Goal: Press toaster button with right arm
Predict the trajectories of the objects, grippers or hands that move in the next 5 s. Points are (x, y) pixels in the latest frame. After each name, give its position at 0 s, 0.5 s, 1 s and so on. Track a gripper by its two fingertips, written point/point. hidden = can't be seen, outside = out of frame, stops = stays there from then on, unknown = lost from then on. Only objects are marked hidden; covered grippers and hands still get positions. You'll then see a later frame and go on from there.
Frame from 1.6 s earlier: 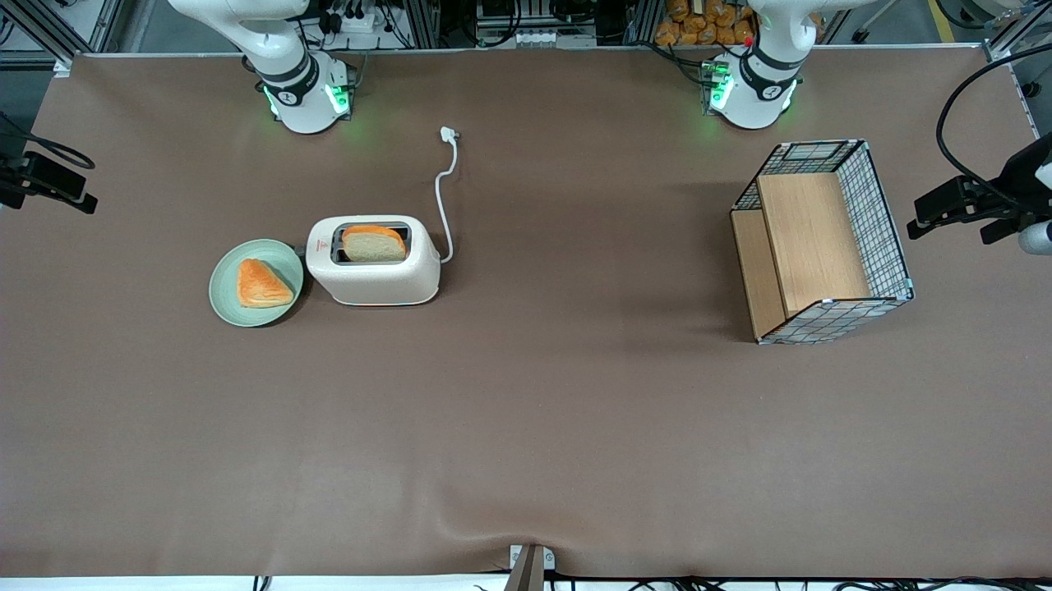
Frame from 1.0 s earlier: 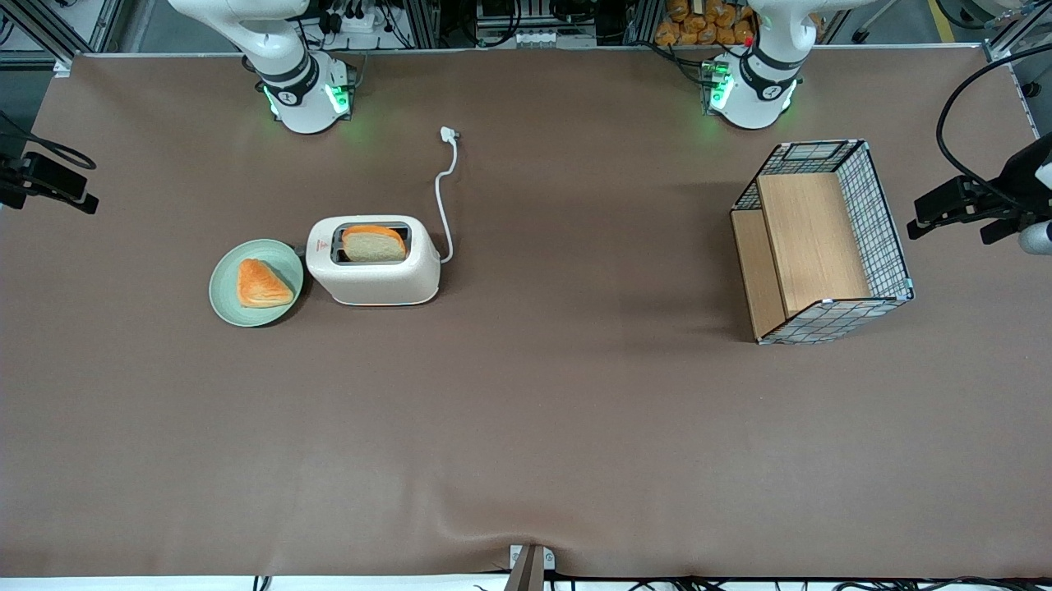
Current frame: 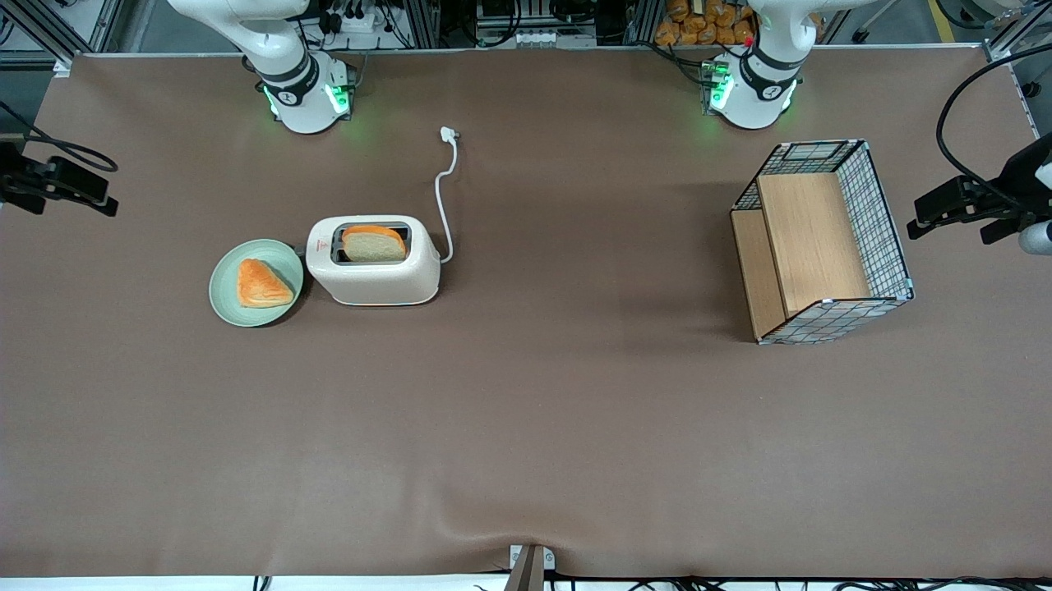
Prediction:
gripper: (46, 208)/(112, 210) (129, 216)/(182, 214) (168, 222)/(216, 220) (201, 234)/(245, 232) (242, 239)/(262, 238) (267, 240)/(267, 240) (269, 239)/(270, 239) (283, 244)/(284, 244) (288, 248)/(288, 248) (296, 248)/(296, 248) (300, 251)/(301, 251)

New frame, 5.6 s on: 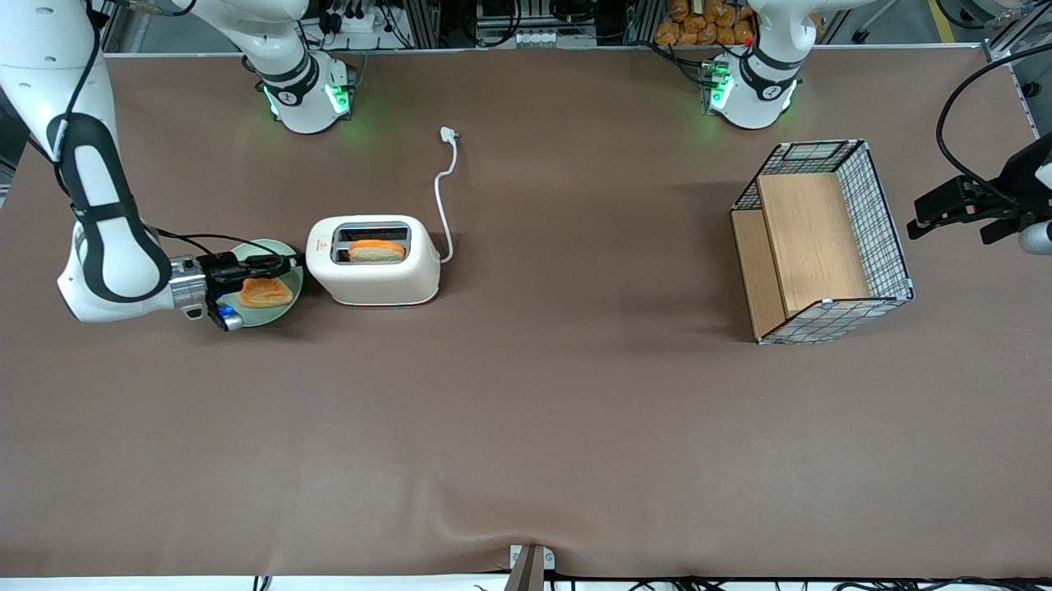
gripper: (308, 258)/(308, 258) (309, 262)/(309, 262) (306, 263)/(306, 263) (304, 263)/(304, 263) (279, 270)/(286, 273) (248, 273)/(270, 276) (196, 289)/(238, 280) (110, 291)/(167, 281) (64, 256)/(124, 254) (40, 218)/(103, 226) (52, 211)/(114, 217)

